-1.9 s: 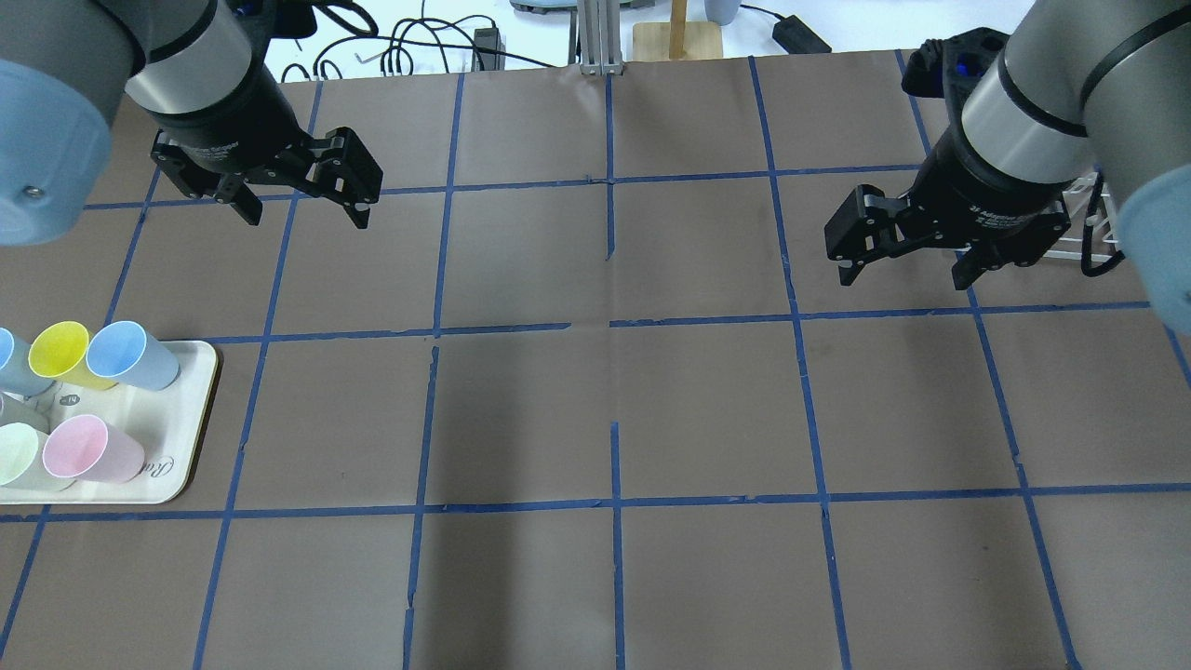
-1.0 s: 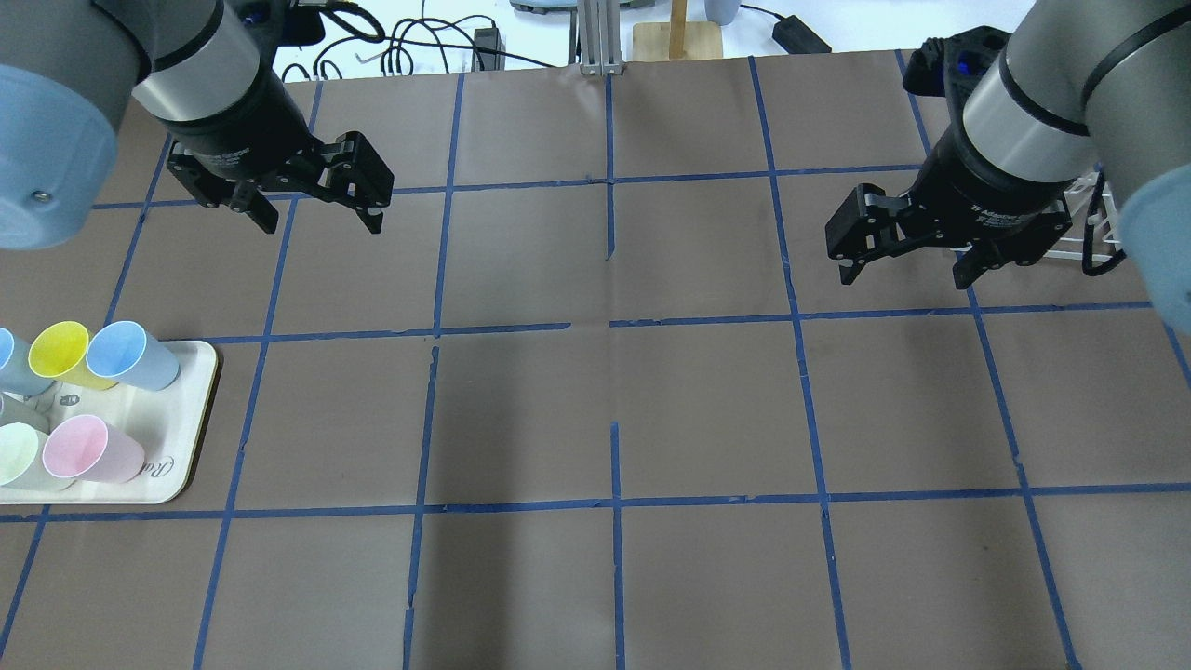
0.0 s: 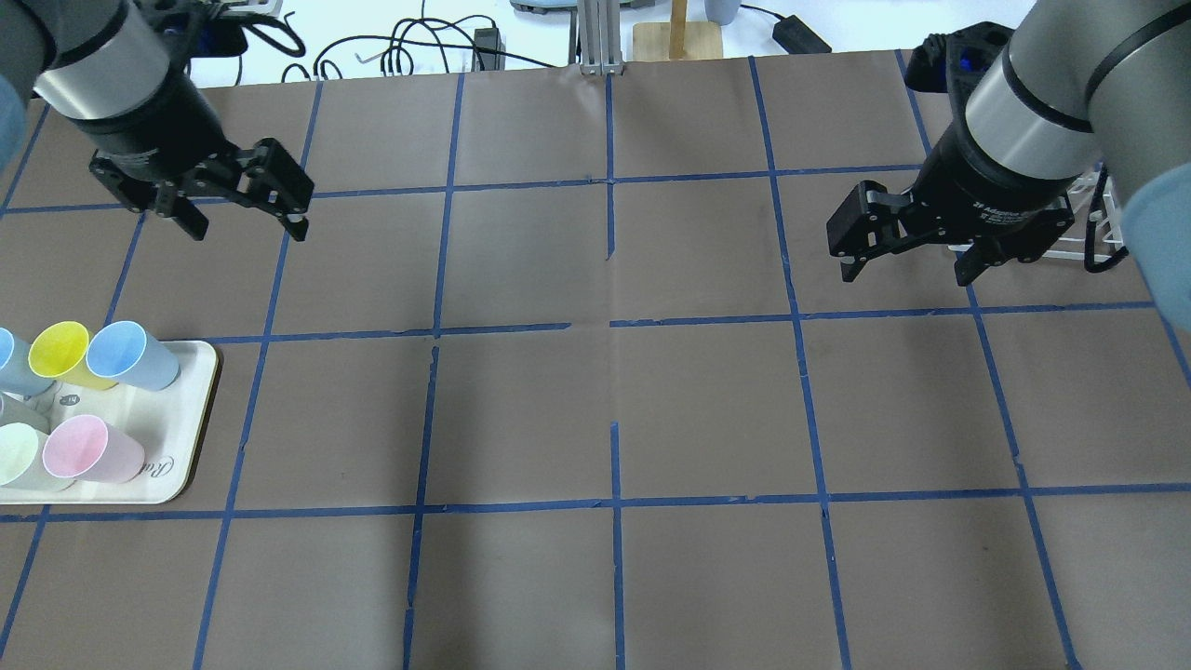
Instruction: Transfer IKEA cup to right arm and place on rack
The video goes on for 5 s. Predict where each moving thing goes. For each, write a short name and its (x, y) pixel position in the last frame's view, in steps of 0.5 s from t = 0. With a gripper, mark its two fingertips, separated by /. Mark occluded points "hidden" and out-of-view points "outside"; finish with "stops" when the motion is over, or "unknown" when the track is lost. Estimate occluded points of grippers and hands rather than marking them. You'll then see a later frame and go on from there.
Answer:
yellow plastic cup: (71, 356) (71, 356) (71, 356) (71, 356) (71, 356) (71, 356) (71, 356) (71, 356) (63, 346) (37, 301) (21, 243)
robot's left gripper: (212, 229)/(301, 229) (101, 224)/(173, 231) (28, 236)/(84, 257) (15, 259)/(60, 280) (32, 287)/(77, 304) (26, 301)/(71, 317) (34, 325)/(77, 341) (44, 340)/(77, 352) (60, 342)/(61, 343) (19, 301)/(20, 302) (16, 222)/(17, 222)
robot's right gripper: (851, 271)/(954, 275) (851, 271)/(954, 276) (848, 268)/(952, 273) (852, 265)/(955, 269) (851, 258)/(954, 262) (852, 259)/(955, 263) (852, 259)/(955, 263) (849, 259)/(952, 263) (850, 255)/(953, 260) (837, 245)/(938, 253) (739, 189)/(820, 231)

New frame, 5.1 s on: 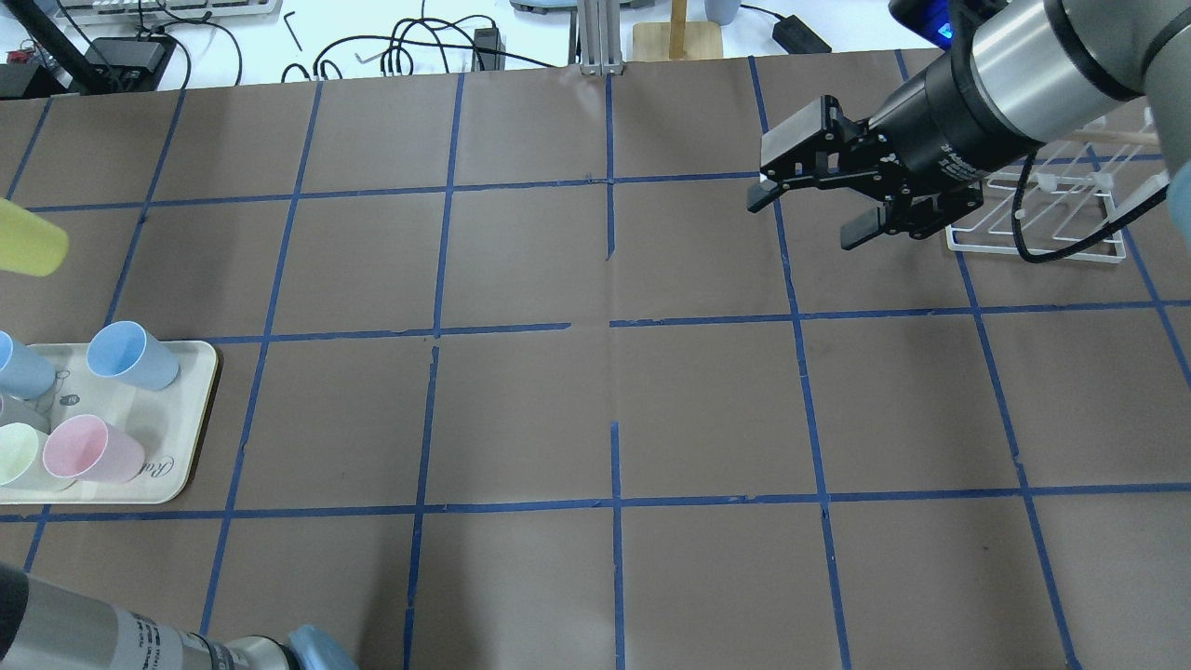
yellow plastic cup: (22, 238) (250, 157) (416, 139) (472, 156) (490, 152) (508, 147) (523, 140) (533, 131) (547, 132) stops
robot's left gripper: (40, 215)/(40, 215) (261, 170)/(261, 168) (418, 162)/(418, 160) (466, 177)/(466, 175) (472, 187)/(472, 185) (496, 171)/(496, 169) (512, 155)/(512, 153) (515, 152)/(515, 149) (526, 152)/(525, 147) (527, 156)/(524, 141) (517, 152)/(511, 119)
robot's right gripper: (727, 178)/(805, 226) (644, 95)/(692, 193) (631, 78)/(640, 199) (636, 62)/(634, 185) (640, 52)/(637, 162) (618, 66)/(620, 173) (591, 82)/(597, 189) (575, 84)/(582, 195) (566, 86)/(574, 189) (559, 94)/(566, 178) (565, 89)/(571, 173)

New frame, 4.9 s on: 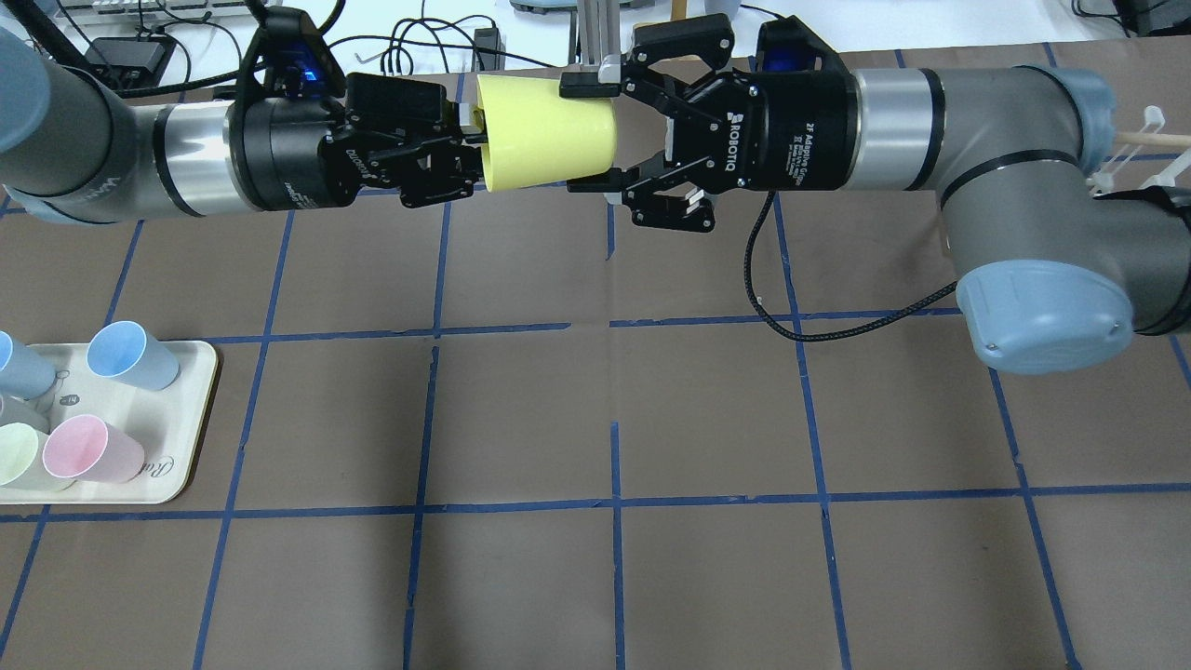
yellow plastic cup: (545, 132) (563, 107) (581, 81) (612, 97) (690, 198) (808, 245) (969, 242) (1039, 218) (1044, 196) (1049, 179) (1063, 172)
robot's left gripper: (520, 153)/(514, 123) (483, 144)/(473, 106) (398, 142)/(380, 96) (328, 163)/(310, 122) (345, 187)/(339, 143) (338, 245)/(371, 210) (314, 222)/(377, 214) (284, 131)/(374, 134) (261, 163)/(349, 158) stops
robot's right gripper: (563, 91)/(569, 175) (570, 62)/(572, 152) (596, 38)/(595, 131) (634, 77)/(644, 155) (695, 171)/(730, 225) (809, 227)/(864, 253) (942, 224)/(1010, 226) (1023, 201)/(1091, 195) (1028, 179)/(1092, 171) (1040, 159)/(1103, 152) (1049, 159)/(1111, 152)

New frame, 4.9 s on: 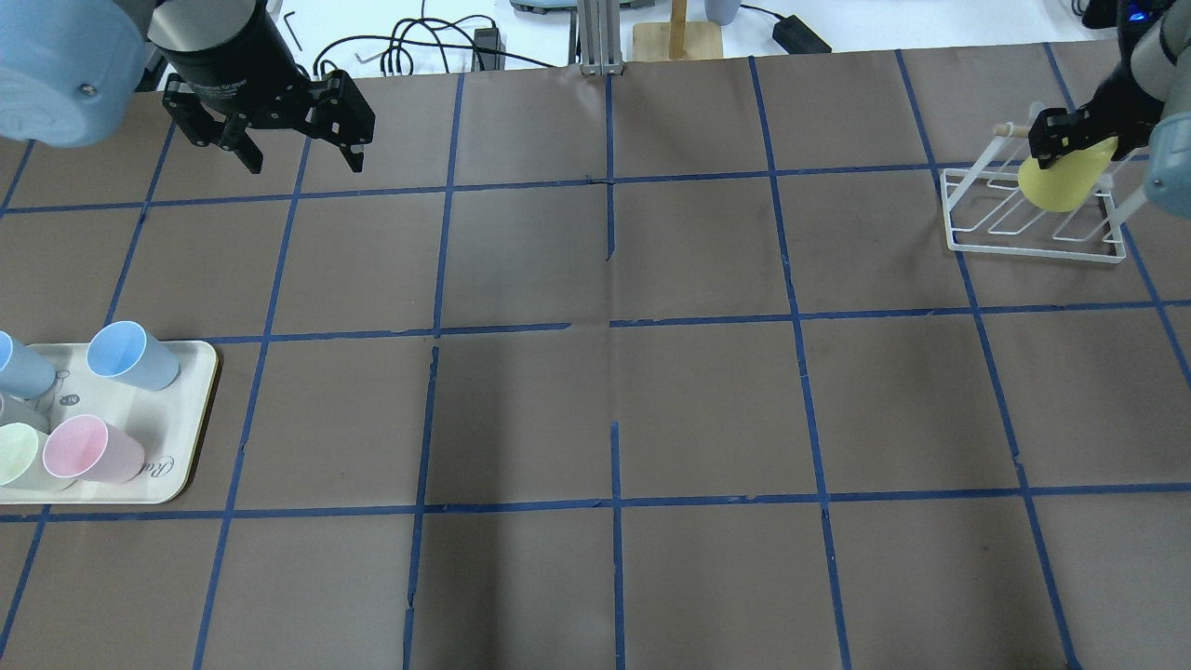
yellow plastic cup: (1065, 171) (1056, 175) (1049, 181) (1040, 189) (1033, 197) (1030, 205) (1026, 212) (1025, 214) (1025, 214) hidden hidden
robot's left gripper: (264, 165)/(353, 162) (265, 171)/(356, 165) (252, 162)/(344, 156) (255, 166)/(347, 159) (253, 165)/(345, 159) (253, 163)/(344, 156) (250, 155)/(341, 148) (248, 152)/(340, 145) (247, 152)/(339, 144) (245, 142)/(337, 135) (245, 138)/(337, 131)
robot's right gripper: (1049, 159)/(1112, 152) (1042, 161)/(1102, 155) (1036, 165)/(1095, 160) (1024, 175)/(1081, 170) (1017, 182)/(1073, 177) (1009, 181)/(1083, 175) (1019, 181)/(1103, 174) (1021, 225)/(1116, 225) (955, 260)/(1059, 269) (888, 285)/(996, 289) (859, 307)/(964, 309)

